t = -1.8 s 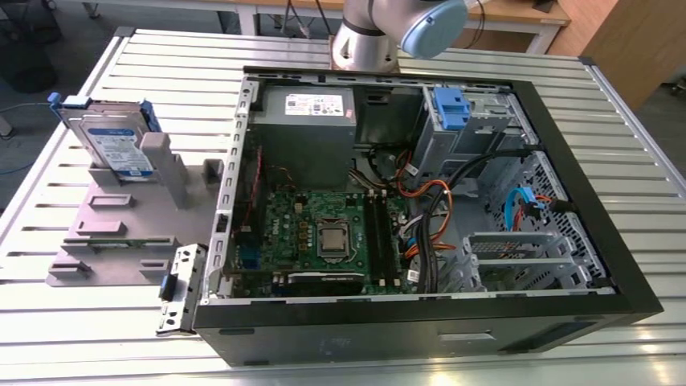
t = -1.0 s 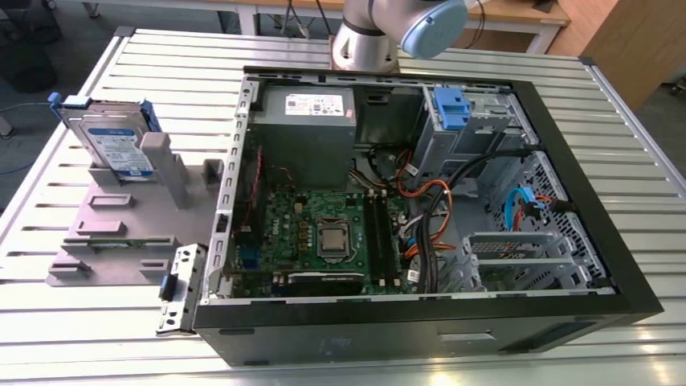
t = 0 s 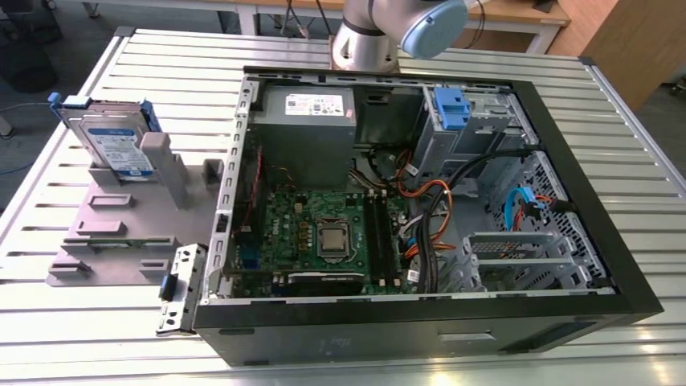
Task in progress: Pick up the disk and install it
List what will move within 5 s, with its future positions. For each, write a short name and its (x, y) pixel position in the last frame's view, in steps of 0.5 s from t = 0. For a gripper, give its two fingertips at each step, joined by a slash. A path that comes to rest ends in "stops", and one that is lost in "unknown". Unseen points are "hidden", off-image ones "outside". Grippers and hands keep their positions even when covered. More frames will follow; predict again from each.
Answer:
black two-finger gripper: outside outside outside outside (46, 25)/(49, 21) (49, 32)/(52, 28) (51, 38)/(55, 35) (54, 45)/(57, 42) (58, 54)/(61, 50) (62, 60)/(65, 57) (63, 62)/(66, 59)

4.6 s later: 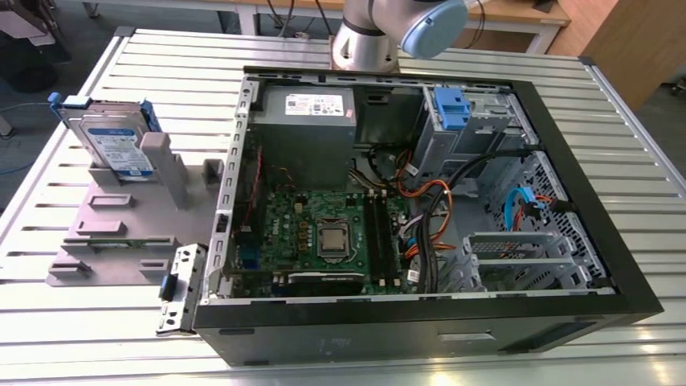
black two-finger gripper: (62, 61)/(65, 58) (63, 63)/(66, 59) (64, 65)/(67, 62) (65, 68)/(69, 64) (68, 70)/(71, 67) (70, 72)/(73, 69) (72, 74)/(75, 71) (75, 77)/(78, 74) (80, 81)/(83, 78) (84, 85)/(87, 82) (86, 87)/(90, 83)

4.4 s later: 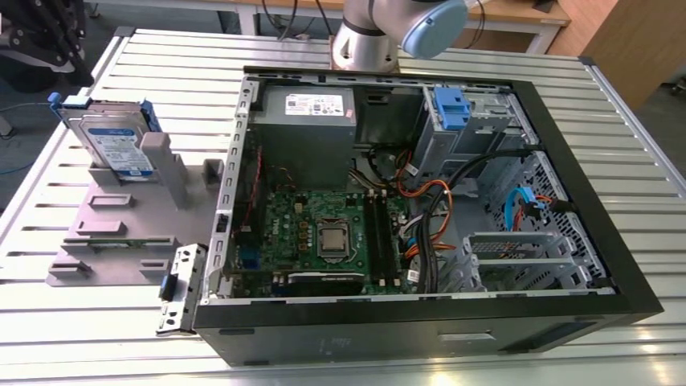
black two-finger gripper: (84, 85)/(87, 81) (86, 86)/(89, 83) (88, 88)/(92, 85) (91, 90)/(94, 87) (92, 92)/(95, 89) (93, 94)/(96, 91) (94, 96)/(97, 93) (96, 98)/(99, 95) stops

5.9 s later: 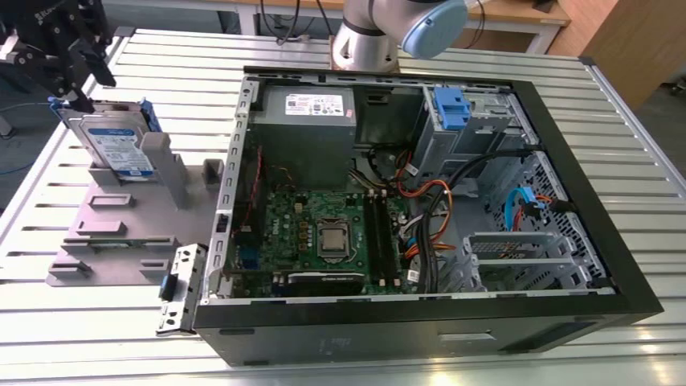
black two-finger gripper: (86, 110)/(109, 84) (85, 110)/(108, 83) (83, 110)/(106, 83) (81, 110)/(104, 83) (83, 113)/(105, 85) (86, 117)/(106, 88) (90, 121)/(107, 92) (94, 126)/(110, 97) (97, 129)/(112, 101) (100, 131)/(115, 103) (103, 132)/(117, 106)

